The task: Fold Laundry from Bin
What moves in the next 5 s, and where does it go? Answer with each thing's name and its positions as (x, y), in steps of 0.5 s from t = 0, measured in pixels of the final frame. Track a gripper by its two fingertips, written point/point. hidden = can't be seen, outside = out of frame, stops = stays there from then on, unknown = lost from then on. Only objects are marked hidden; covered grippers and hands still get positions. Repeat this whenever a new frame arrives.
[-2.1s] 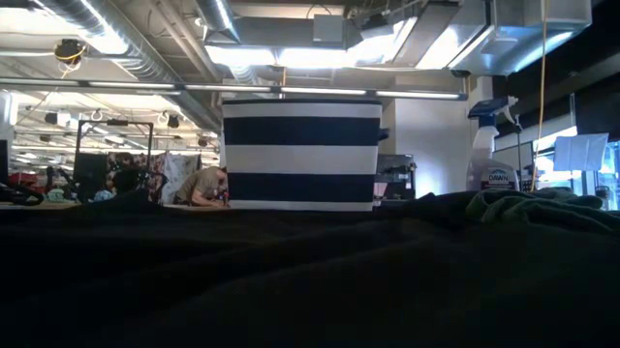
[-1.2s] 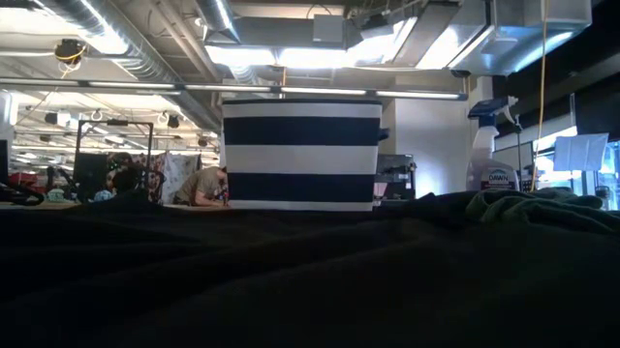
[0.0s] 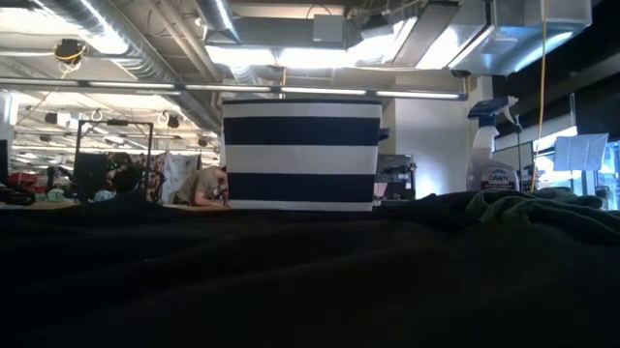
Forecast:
black shirt: (310, 273) (310, 273) (310, 273) (307, 272) (304, 271) (303, 270) (304, 271) (305, 271) (288, 259) (280, 253) (310, 274)
robot's left gripper: outside outside outside outside (82, 199)/(80, 199) (55, 140)/(27, 115) (42, 186)/(4, 177) (68, 235)/(42, 238) (25, 179)/(24, 179) outside outside

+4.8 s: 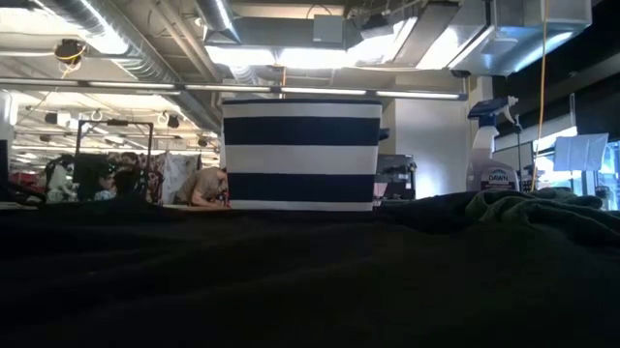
robot's left gripper: outside outside (30, 27)/(16, 13) (113, 202)/(115, 201) (130, 224)/(134, 226) (172, 169)/(174, 168) (233, 55)/(234, 45) (255, 159)/(256, 150) (249, 194)/(251, 184) (276, 177)/(279, 167) (280, 175)/(283, 166)
robot's right gripper: outside outside (539, 90)/(510, 105) (389, 196)/(408, 202) (388, 222)/(407, 223) (346, 132)/(359, 143) outside outside outside outside (548, 151)/(523, 144)

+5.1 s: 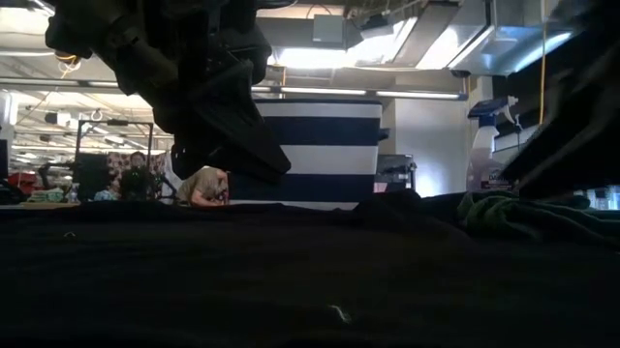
robot's left gripper: (280, 175)/(283, 166) (279, 174)/(283, 165) (279, 174)/(283, 165) (277, 173)/(281, 164) (276, 172)/(280, 163) outside outside outside outside outside outside
robot's right gripper: (506, 181)/(493, 166) outside outside outside/(585, 185) outside outside outside outside outside outside outside

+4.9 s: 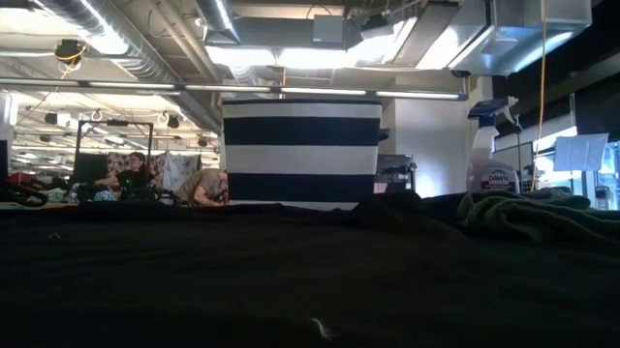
black shirt: (305, 275) (305, 275) (305, 275) (307, 160) (310, 144) (303, 149) (294, 152) (285, 163) (277, 179) (273, 191) (307, 219)
robot's left gripper: outside outside outside outside outside outside outside (93, 42)/(93, 42) (95, 90)/(95, 90) (95, 94)/(96, 93) (88, 95)/(95, 90)
robot's right gripper: outside outside outside outside outside outside (502, 19)/(502, 19) (453, 127)/(453, 127) (443, 164)/(443, 164) (440, 170)/(441, 170) (430, 176)/(443, 172)

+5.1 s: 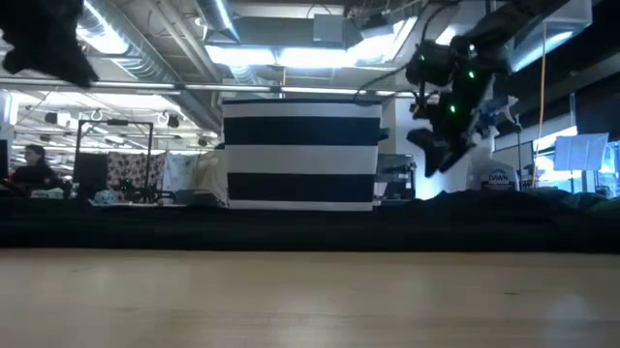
black shirt: (315, 226) (315, 226) (315, 227) (315, 227) (314, 228) (313, 231) (315, 240) (318, 273) stops
robot's left gripper: (90, 87)/(96, 81) (135, 63)/(135, 52) (64, 199)/(58, 198) outside outside (5, 240)/outside outside outside (62, 160)/(65, 150) (60, 221)/(70, 219) (107, 192)/(118, 194)
robot's right gripper: (427, 167)/(439, 163) (369, 100)/(378, 110) (442, 195)/(442, 198) (501, 237)/(487, 231) (481, 232)/(482, 229) (431, 203)/(456, 210) (521, 245)/(537, 256) outside (422, 99)/(441, 115) (410, 183)/(432, 188) (409, 187)/(431, 193)

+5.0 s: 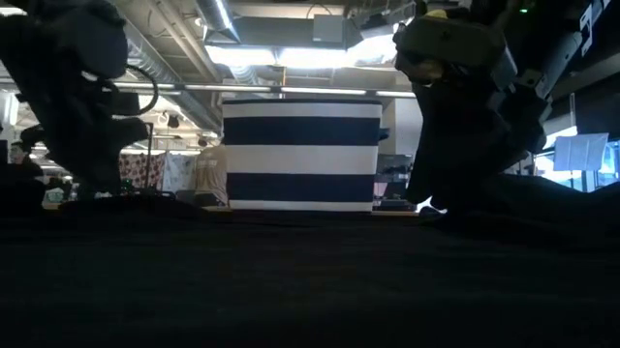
robot's left gripper: (107, 192)/(118, 194) (92, 189)/(97, 188) (95, 187)/(99, 183) (105, 182)/(109, 177) (108, 181)/(112, 176) (109, 180)/(113, 176) (111, 180)/(115, 175) (109, 180)/(113, 175) (108, 181)/(111, 176) (116, 153)/(118, 143) (169, 52)/(160, 22)
robot's right gripper: (409, 187)/(431, 193) (439, 147)/(456, 149) (547, 137)/(562, 142) (568, 168)/(593, 173) (572, 205)/(591, 201) (575, 171)/(577, 170) (509, 115)/(511, 117) (555, 148)/(557, 148) (559, 149)/(568, 150) (523, 79)/(539, 87) (464, 27)/(474, 48)

